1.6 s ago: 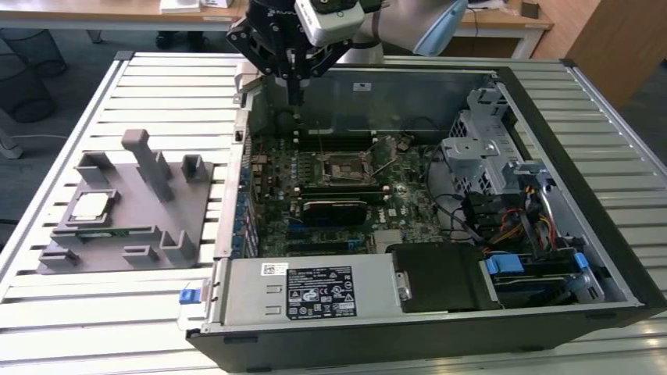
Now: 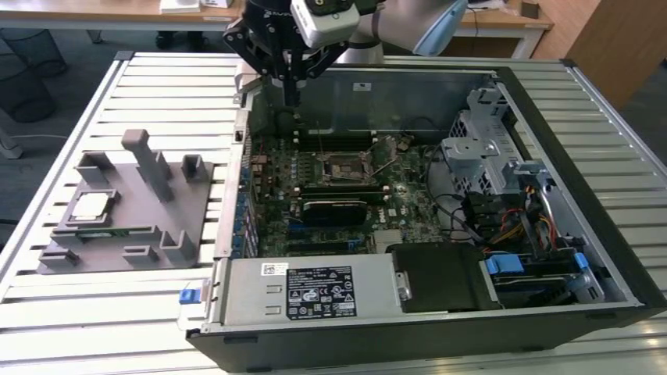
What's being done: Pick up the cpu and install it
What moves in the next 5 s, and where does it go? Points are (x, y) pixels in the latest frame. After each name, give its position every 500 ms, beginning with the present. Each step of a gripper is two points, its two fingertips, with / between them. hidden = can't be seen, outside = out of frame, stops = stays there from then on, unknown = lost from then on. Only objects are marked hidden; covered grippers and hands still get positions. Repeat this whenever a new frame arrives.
gripper: (293, 109)/(293, 109) (292, 109)/(291, 109) (290, 110)/(290, 110) (288, 110)/(288, 110) (285, 110)/(285, 110) (281, 111)/(280, 111) (277, 111)/(277, 111) (273, 112)/(273, 112) (270, 112)/(270, 112) (265, 112)/(265, 112) (258, 113)/(258, 113)

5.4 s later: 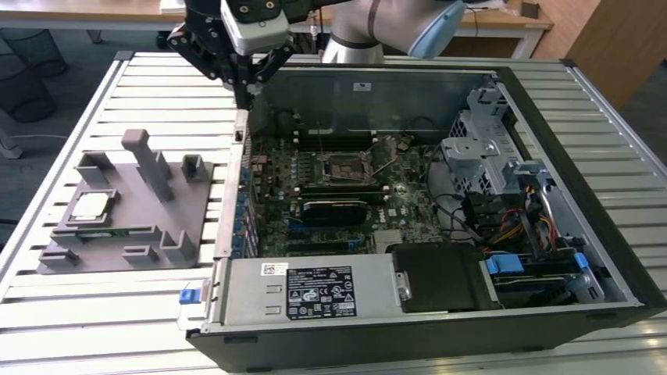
gripper: (247, 113)/(247, 113) (235, 114)/(234, 114) (226, 116)/(225, 116) (218, 118)/(218, 118) (212, 120)/(211, 120) (203, 120)/(203, 120) (189, 121)/(188, 121) (174, 122)/(174, 122) (159, 122)/(158, 122) (143, 123)/(143, 123) (132, 126)/(132, 125)

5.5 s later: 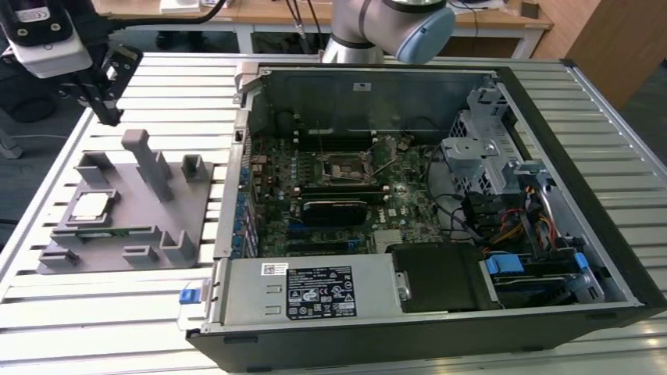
gripper: (120, 128)/(120, 128) (110, 129)/(109, 129) (100, 130)/(99, 130) (89, 131)/(88, 131) (76, 133)/(76, 133) (65, 135)/(65, 135) (58, 140)/(58, 140) (53, 141)/(53, 141) (48, 142)/(47, 142) (43, 142)/(43, 142) (42, 143)/(42, 143)

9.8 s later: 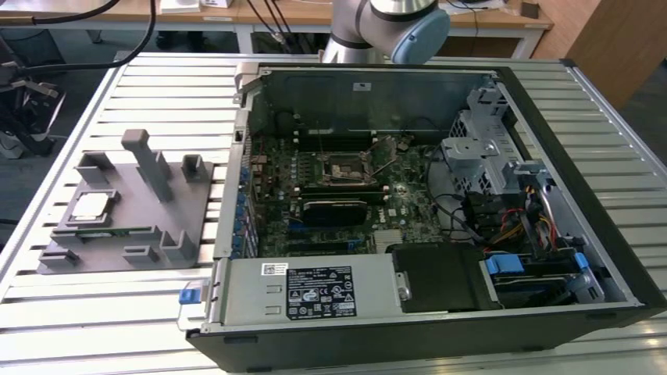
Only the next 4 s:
gripper: (52, 158)/(51, 158) (53, 159)/(52, 159) (54, 160)/(53, 160) (55, 162)/(54, 162) (56, 163)/(55, 163) (57, 166)/(56, 166) (66, 170)/(50, 170) (77, 171)/(43, 172) (84, 173)/(36, 173)

